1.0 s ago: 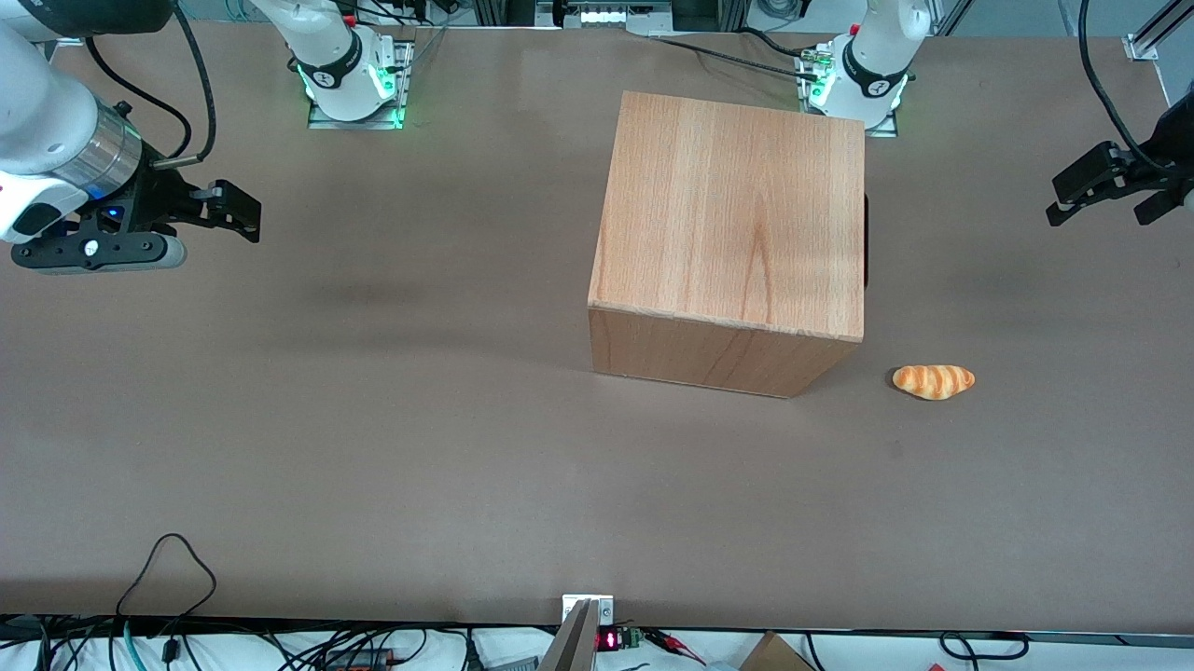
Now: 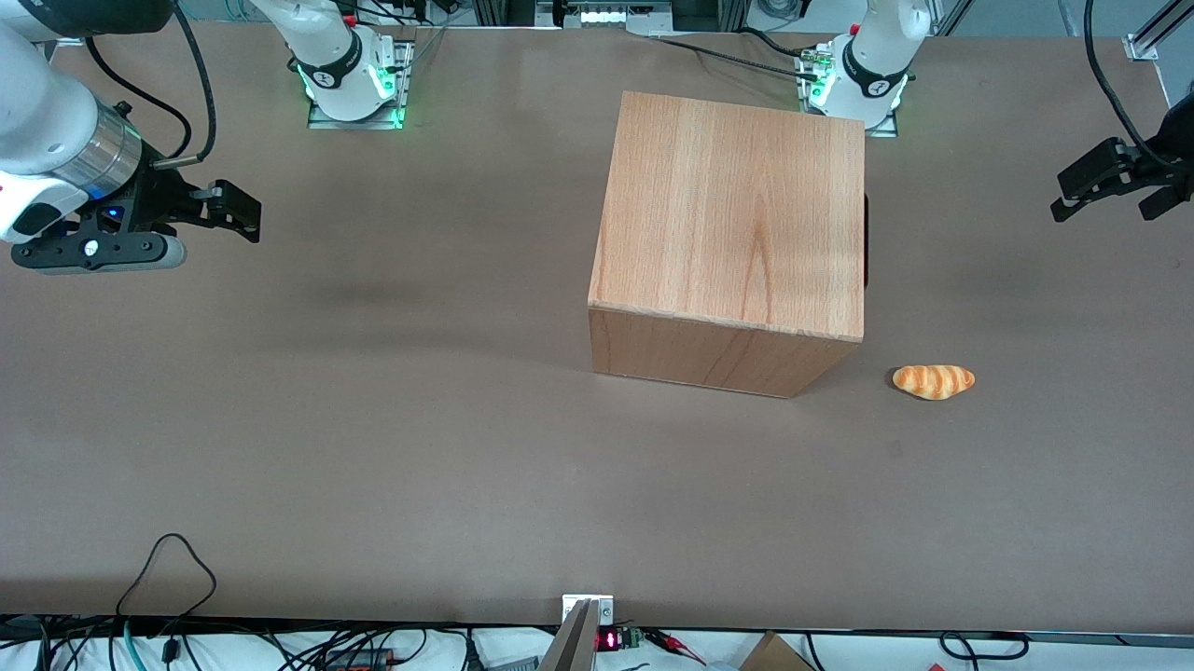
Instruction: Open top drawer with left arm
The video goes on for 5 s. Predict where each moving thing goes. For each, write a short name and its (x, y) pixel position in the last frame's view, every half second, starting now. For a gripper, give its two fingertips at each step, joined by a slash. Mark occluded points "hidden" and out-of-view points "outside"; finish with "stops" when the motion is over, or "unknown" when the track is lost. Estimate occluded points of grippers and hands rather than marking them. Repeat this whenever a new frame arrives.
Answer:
wooden top drawer: (757, 250) (757, 250) (757, 250) (757, 250) (757, 250) (757, 250) (765, 250) (774, 251) (787, 252) (812, 254) (840, 256)
right gripper: (1056, 218)/(1052, 205) (998, 237)/(996, 226) (949, 250)/(948, 239) (901, 261)/(901, 251) (873, 264)/(873, 254) (865, 260)/(865, 249) (871, 261)/(871, 250) (880, 263)/(880, 253) (893, 265)/(893, 256) (918, 267)/(918, 258) (946, 268)/(946, 258)

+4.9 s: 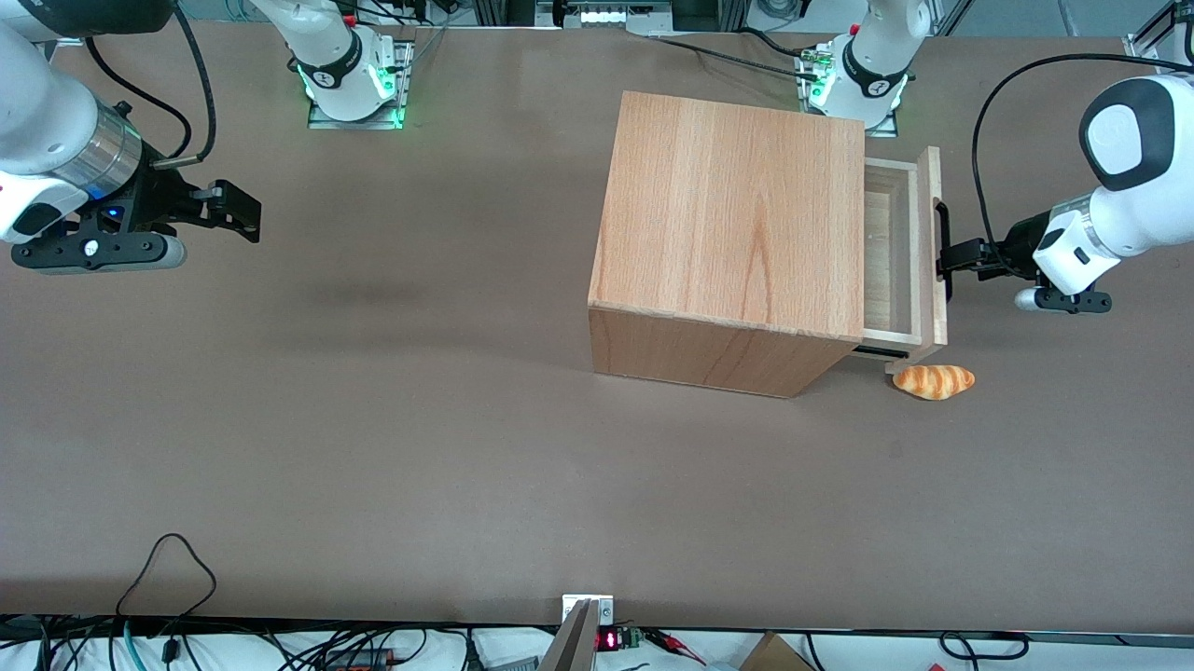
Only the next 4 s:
wooden top drawer: (832, 255) (869, 259) (907, 262) (927, 264) stops
right gripper: (938, 268)/(938, 259) (975, 267)/(975, 256) (1015, 267)/(1015, 255) (1037, 270)/(1037, 258) (1090, 261)/(1089, 250) (1120, 259)/(1118, 248) (1082, 267)/(1080, 256) (1056, 267)/(1053, 256) (1047, 257)/(1044, 244)

